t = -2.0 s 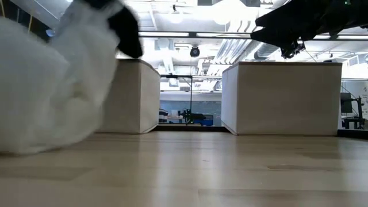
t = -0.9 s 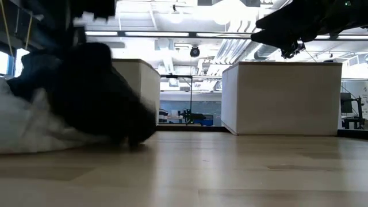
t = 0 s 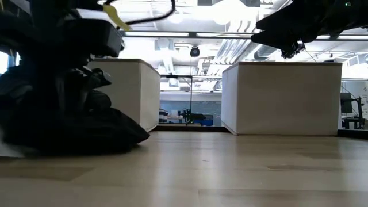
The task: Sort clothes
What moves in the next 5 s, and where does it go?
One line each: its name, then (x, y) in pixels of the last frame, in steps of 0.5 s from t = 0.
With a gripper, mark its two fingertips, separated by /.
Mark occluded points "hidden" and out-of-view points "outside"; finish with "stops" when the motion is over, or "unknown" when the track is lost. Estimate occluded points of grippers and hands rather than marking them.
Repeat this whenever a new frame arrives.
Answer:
white cloth: (37, 120) (46, 113) (46, 113) (46, 113) (46, 113) (46, 113) (46, 113) (46, 113) (84, 115) (125, 118) (156, 120)
black garment with tag: (78, 128) (106, 39) (118, 13) (109, 62) hidden hidden hidden hidden hidden hidden hidden
navy blue garment: (24, 89) (39, 43) hidden hidden hidden hidden hidden hidden hidden hidden hidden
robot's left gripper: (72, 127)/(57, 126) (142, 2)/(142, 2) outside (127, 69)/(127, 69) (122, 108)/(123, 109) (118, 45)/(125, 45) (126, 2)/outside (59, 58)/(57, 58) (76, 135)/(75, 135) (166, 81)/(166, 81) (184, 100)/(184, 100)
robot's right gripper: (255, 27)/(251, 38) (255, 26)/(250, 38) (255, 26)/(250, 37) (255, 28)/(251, 39) (256, 30)/(251, 41) (256, 32)/(252, 43) (256, 32)/(252, 43) (256, 32)/(251, 42) (260, 32)/(252, 42) (233, 48)/(227, 56) (177, 111)/(178, 111)

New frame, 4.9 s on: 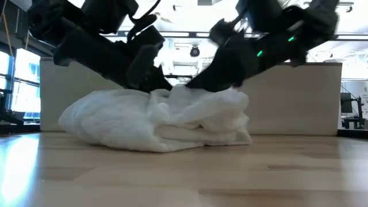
white cloth: (158, 120) (149, 121) (209, 68) (259, 29) (265, 32) (272, 34) (263, 27) (242, 25) (219, 72) (197, 118) (194, 103)
robot's left gripper: (184, 102)/(184, 102) (172, 74)/(173, 72) (136, 49)/(138, 45) (136, 63)/(138, 61) (137, 68)/(140, 68) (142, 62)/(144, 61) (142, 62)/(144, 61) outside (125, 19)/(129, 18) (109, 63)/(115, 63) (124, 68)/(124, 68)
robot's right gripper: (184, 88)/(184, 93) (171, 140)/(172, 140) (208, 67)/(208, 67) outside (274, 5)/(275, 4) (274, 6)/(276, 5) (271, 4)/(273, 3) outside (200, 60)/(199, 60) (184, 117)/(183, 116) (215, 6)/(210, 18)

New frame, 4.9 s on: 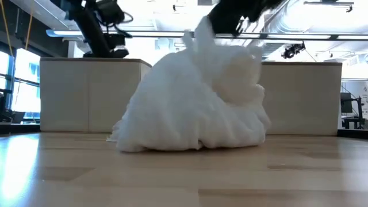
black garment with tag: hidden (141, 32) (177, 23) (132, 49) hidden hidden hidden hidden hidden hidden hidden
robot's left gripper: (117, 78)/(118, 78) outside outside (130, 8)/(130, 8) (121, 77)/(122, 77) (129, 53)/(136, 49) (144, 29)/(148, 24) (148, 26)/(153, 24) (140, 23)/(146, 22) (130, 25)/(138, 25) (119, 61)/(127, 58)
robot's right gripper: (203, 25)/(200, 36) outside/(226, 10) outside (225, 6)/(225, 11) (265, 24)/(270, 25) (259, 70)/(263, 70) (257, 90)/(261, 90) (253, 115)/(258, 114) (250, 98)/(252, 98) (257, 79)/(258, 79) (246, 94)/(252, 94)

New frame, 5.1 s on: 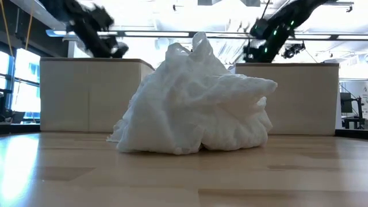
black garment with tag: hidden hidden (138, 36) (174, 28) hidden hidden hidden hidden hidden hidden hidden
navy blue garment: hidden hidden hidden hidden hidden hidden hidden hidden hidden (154, 42) (162, 38)
robot's left gripper: (118, 75)/(126, 72) (127, 94)/(127, 94) (136, 18)/(136, 18) (170, 12)/(170, 12) (177, 14)/(178, 11) (157, 25)/(158, 18) (129, 61)/(135, 58) (124, 81)/(128, 80) (135, 82)/(135, 82) (165, 14)/(165, 14) (174, 11)/(174, 11)
robot's right gripper: (245, 84)/(251, 84) (237, 57)/(243, 59) (235, 57)/(240, 60) (199, 17)/(199, 18) (186, 26)/(186, 26) (239, 28)/(239, 28) (268, 89)/(269, 89) (255, 64)/(260, 63) (230, 46)/(232, 50) (195, 19)/(196, 21) (170, 22)/(171, 24)

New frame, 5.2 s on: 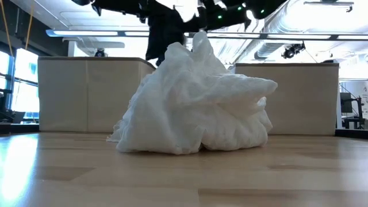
navy blue garment: (165, 37) (237, 48) (284, 64) hidden hidden hidden hidden hidden hidden hidden hidden
black garment with tag: hidden hidden hidden hidden hidden (167, 46) (171, 51) (197, 53) (233, 52) hidden hidden
robot's left gripper: (172, 11)/(172, 11) (130, 48)/(133, 49) (111, 81)/(115, 81) (103, 92)/(105, 92) (135, 40)/(135, 40) (166, 26)/(166, 26) (178, 28)/(178, 28) (165, 29)/(167, 26) (144, 56)/(148, 55) (140, 60)/(144, 59) (109, 78)/(115, 78)
robot's right gripper: (178, 28)/(178, 28) (247, 29)/(247, 28) (280, 86)/(280, 86) (274, 87)/(277, 87) (229, 39)/(229, 41) (187, 26)/(186, 29) (177, 49)/(178, 49) (209, 40)/(209, 40) (268, 43)/(268, 43) (264, 100)/(265, 100) (251, 74)/(256, 74)

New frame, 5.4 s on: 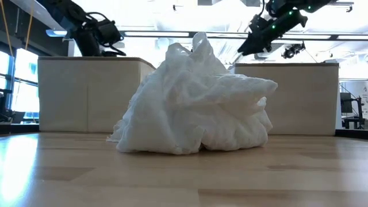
dark gray garment: hidden (149, 49) (151, 47) (166, 48) (206, 51) (263, 55) (276, 61) hidden hidden hidden hidden
robot's left gripper: (110, 93)/(113, 93) (150, 46)/(150, 46) (169, 9)/(169, 9) (175, 5)/(175, 4) (169, 7)/(168, 2) (167, 19)/(166, 16) (167, 22)/(166, 19) (167, 29)/(167, 25) (167, 30)/(167, 26) (172, 27)/(172, 25) outside
robot's right gripper: (238, 51)/(242, 54) (223, 47)/(225, 49) (182, 19)/(182, 21) (170, 32)/(170, 32) (236, 15)/(236, 15) (282, 30)/(282, 30) (257, 47)/(257, 47) (261, 110)/(261, 110) (262, 95)/(265, 94) (258, 37)/(261, 41) (255, 1)/(250, 11)

